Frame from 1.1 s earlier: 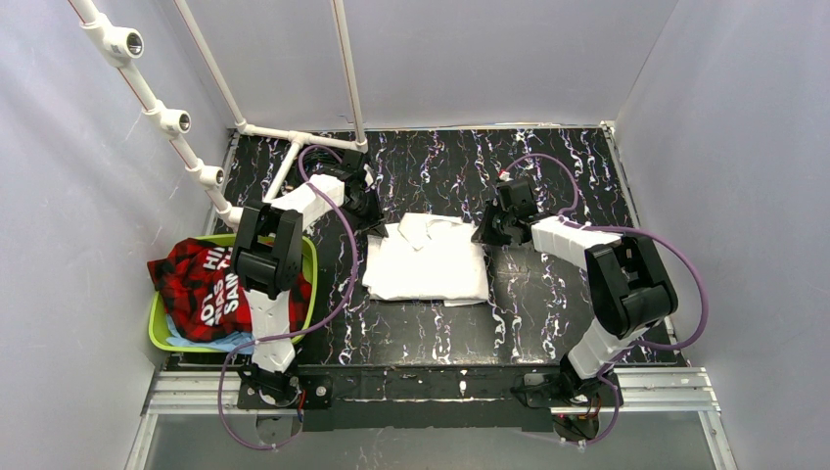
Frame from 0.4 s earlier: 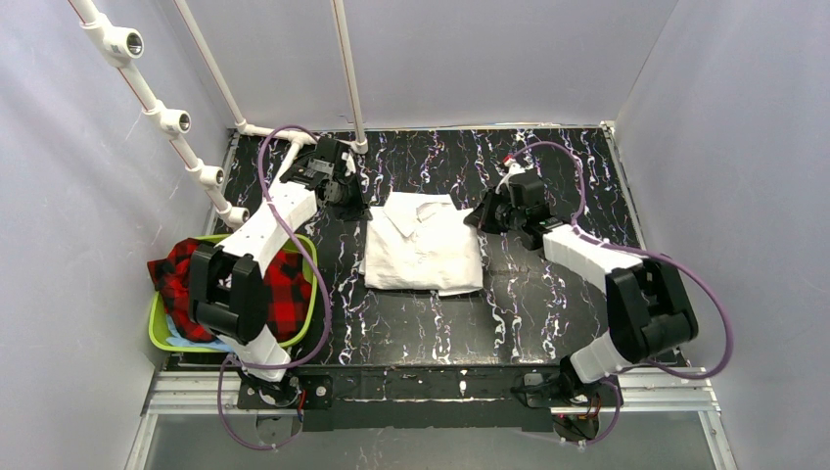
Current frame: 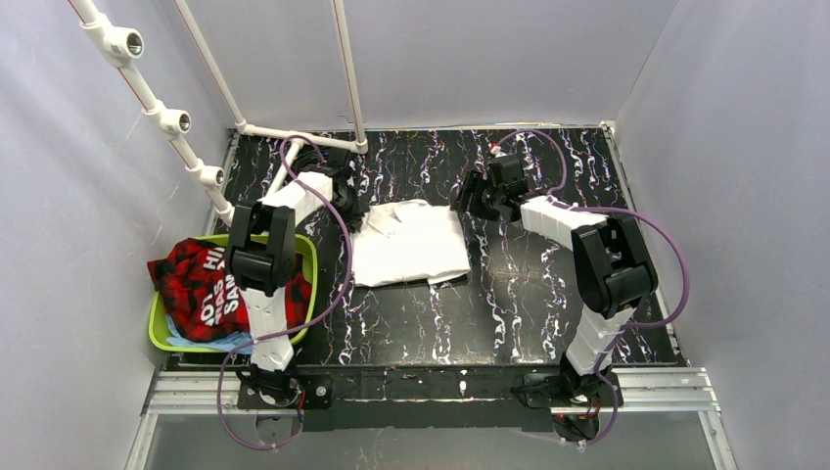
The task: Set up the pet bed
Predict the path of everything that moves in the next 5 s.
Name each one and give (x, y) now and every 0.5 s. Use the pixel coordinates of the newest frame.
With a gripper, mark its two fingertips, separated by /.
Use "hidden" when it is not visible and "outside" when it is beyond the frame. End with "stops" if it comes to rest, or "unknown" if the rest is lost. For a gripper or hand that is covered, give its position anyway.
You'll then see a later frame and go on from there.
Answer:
folded white shirt: (410, 244) (410, 244) (419, 244) (489, 241) (516, 238) (547, 246) (583, 252) (586, 236) stops
robot's left gripper: (350, 230)/(356, 229) (333, 225)/(360, 220) (348, 255)/(354, 253) (335, 245)/(370, 234) (348, 244)/(380, 235) (349, 247)/(381, 239) (351, 250)/(382, 241) (351, 251)/(382, 242) (345, 251)/(377, 242) (328, 247)/(363, 242) (264, 253)/(309, 247)
robot's right gripper: (452, 207)/(471, 212) (447, 228)/(468, 234) (445, 242)/(445, 242) (513, 243)/(513, 243) (506, 212)/(540, 214) (479, 231)/(496, 231) (539, 269)/(556, 271) (538, 236)/(553, 241) (546, 243)/(564, 249) (533, 227)/(564, 236) (573, 213)/(613, 228)

